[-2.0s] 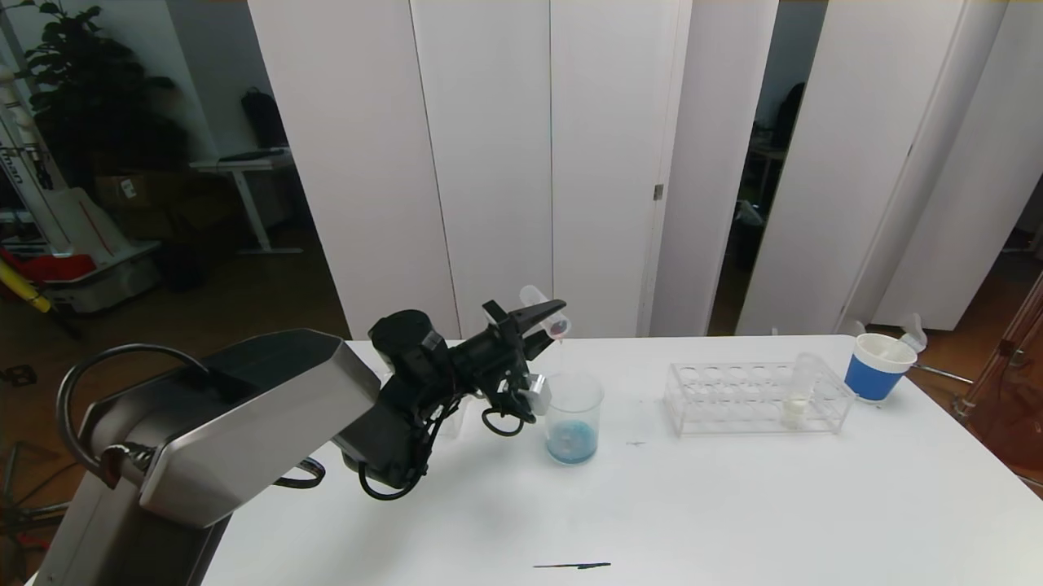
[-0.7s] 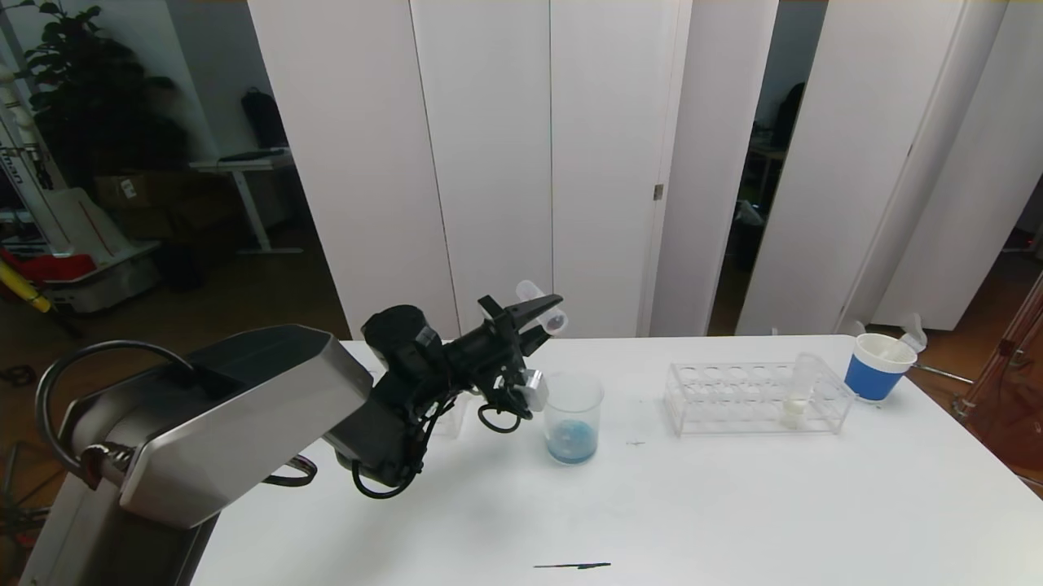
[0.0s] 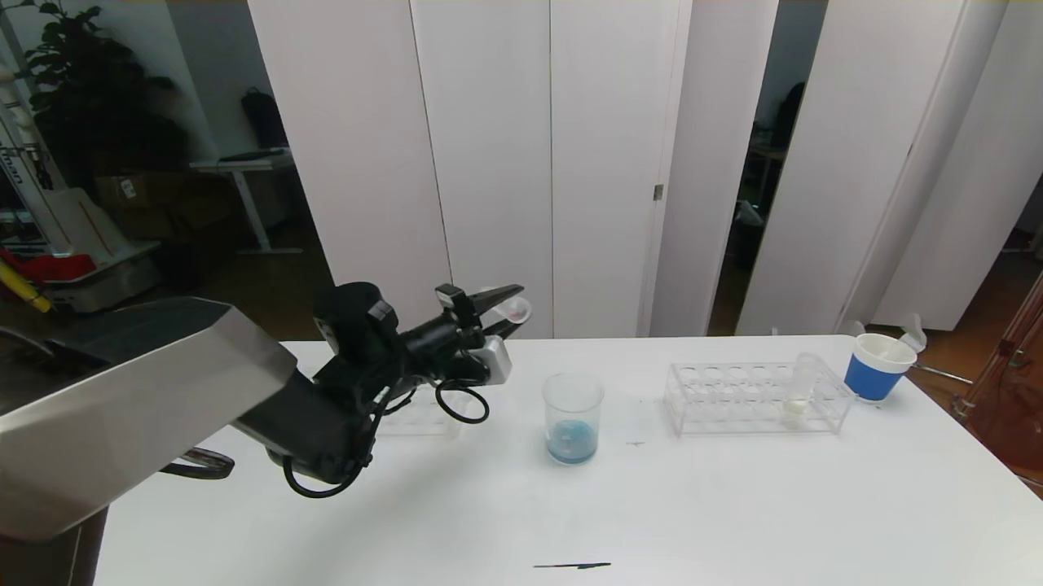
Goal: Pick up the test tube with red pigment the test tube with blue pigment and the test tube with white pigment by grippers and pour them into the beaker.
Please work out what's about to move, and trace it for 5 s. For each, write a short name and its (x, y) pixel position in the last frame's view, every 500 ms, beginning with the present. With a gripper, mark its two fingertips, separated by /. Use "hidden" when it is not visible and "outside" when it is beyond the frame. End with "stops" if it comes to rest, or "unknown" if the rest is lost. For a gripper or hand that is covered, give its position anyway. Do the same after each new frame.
test tube with red pigment: (505, 304) (482, 282) (487, 309) (489, 313) (424, 279) hidden hidden hidden hidden hidden hidden
left gripper: (523, 288)/(521, 319) (497, 259)/(499, 293) (491, 303)/(511, 319) (485, 302)/(516, 305) (407, 259)/(437, 258) (299, 246)/(328, 245) (239, 254)/(268, 254) (227, 285)/(256, 285) (232, 319)/(262, 319) (236, 330)/(265, 330) (239, 342)/(269, 342)

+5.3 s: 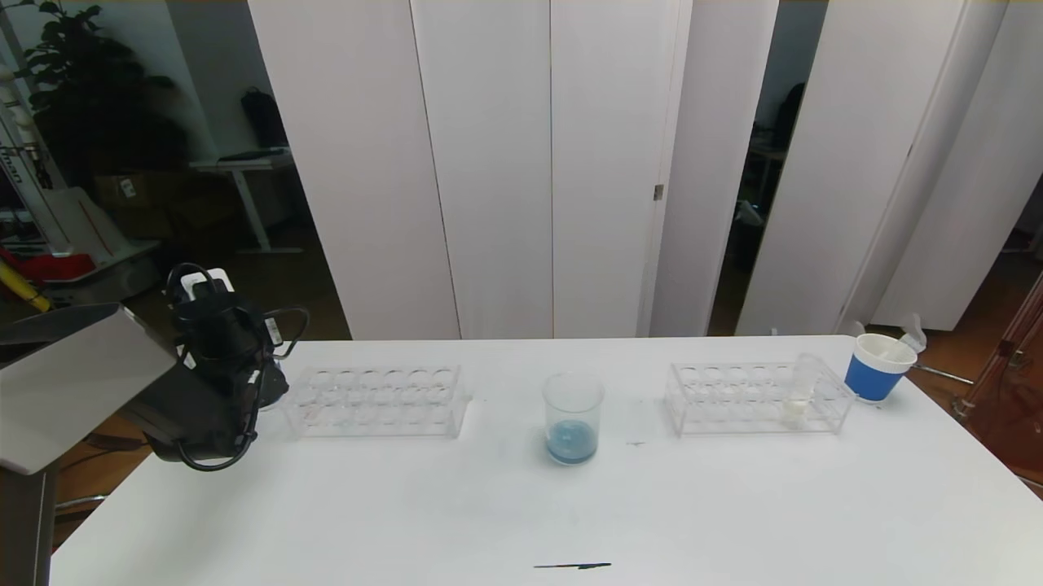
left gripper: (241, 348)/(271, 348) (232, 350)/(281, 350) (225, 348)/(288, 348) (214, 327)/(280, 327) (204, 306)/(272, 306) (113, 298)/(192, 298) outside outside outside outside outside

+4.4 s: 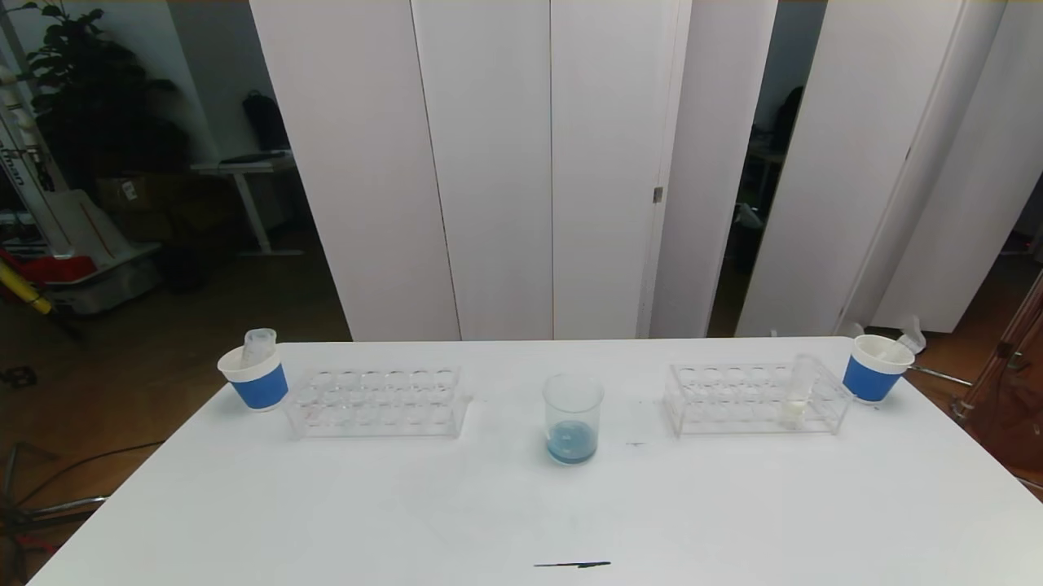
right gripper: outside outside outside outside outside outside (1033, 259)/(1041, 260) (906, 277)/(968, 280) (834, 347)/(902, 348) (797, 389)/(865, 388) (775, 379)/(844, 379)

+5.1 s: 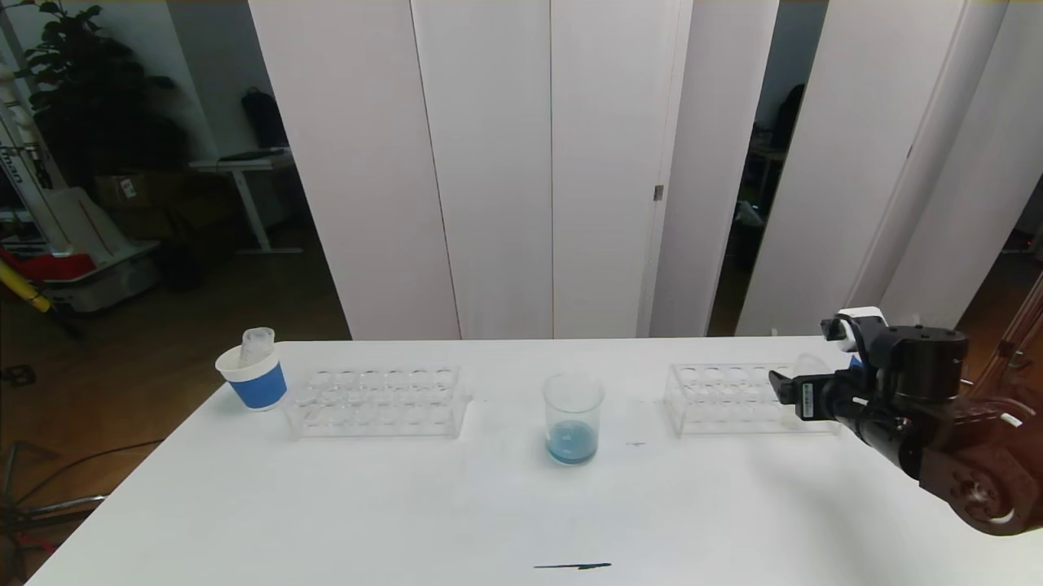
test tube with white pigment: (800, 392) (800, 392) (800, 392) (800, 392) (801, 391) (803, 389) (811, 361) (807, 297) (757, 235) (701, 236) (646, 258)
right gripper: (769, 373)/(838, 373) (754, 376)/(821, 374) (755, 370)/(822, 370) (765, 370)/(818, 370) (776, 371)/(812, 371) (783, 370)/(810, 370) (793, 343)/(819, 343) (786, 278)/(814, 278) (734, 219)/(763, 217) (675, 227)/(703, 217) (618, 258)/(643, 238)

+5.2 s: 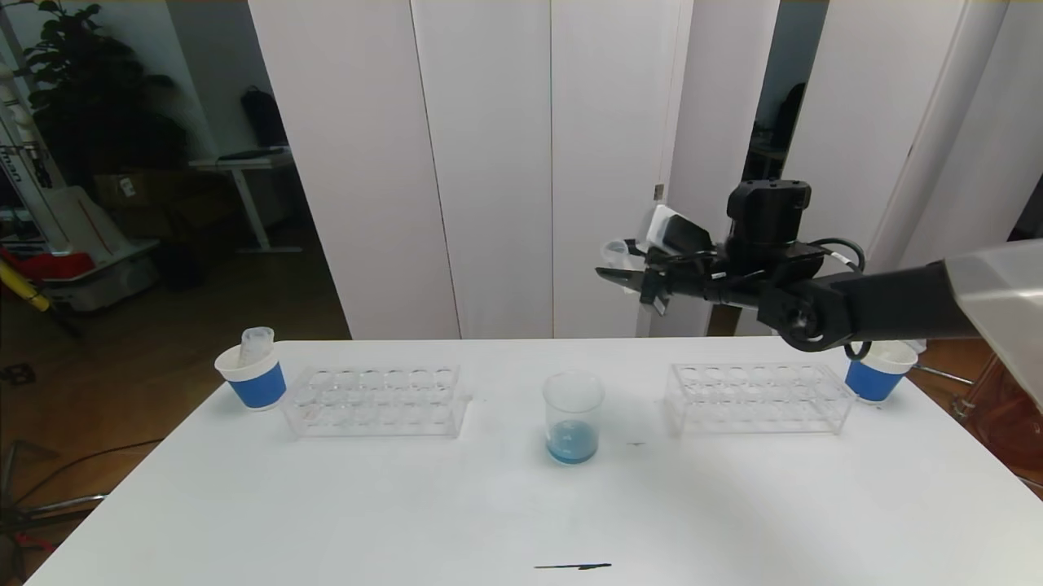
test tube with white pigment: (624, 267) (603, 273) (601, 283) (600, 289) (594, 289) (592, 286) (590, 278) (587, 267) (585, 259) (597, 230) (664, 199)
right gripper: (595, 270)/(619, 246) (573, 281)/(582, 253) (577, 293)/(580, 266) (581, 300)/(580, 274) (579, 303)/(573, 277) (578, 301)/(571, 275) (576, 295)/(568, 269) (572, 283)/(564, 259) (567, 274)/(561, 252) (582, 243)/(574, 216) (639, 200)/(655, 179)

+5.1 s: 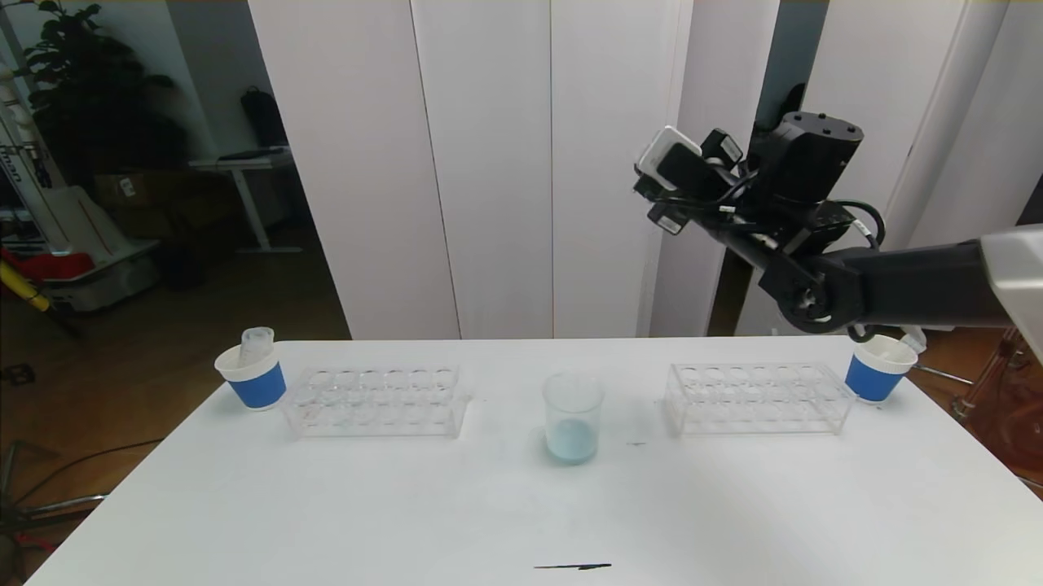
test tube with white pigment: (673, 195) (705, 216) (737, 237) (811, 240) (892, 241) (904, 275) (891, 320) (887, 335) (888, 344) (886, 348) (880, 352)
right gripper: (647, 194)/(667, 174) (681, 207)/(705, 196) (716, 220)/(743, 218) (791, 223)/(819, 225) (873, 225)/(900, 228) (886, 260)/(912, 263) (875, 305)/(901, 306) (872, 319)/(898, 321) (872, 328)/(898, 330) (869, 329)/(901, 332) (881, 310)/(926, 313)

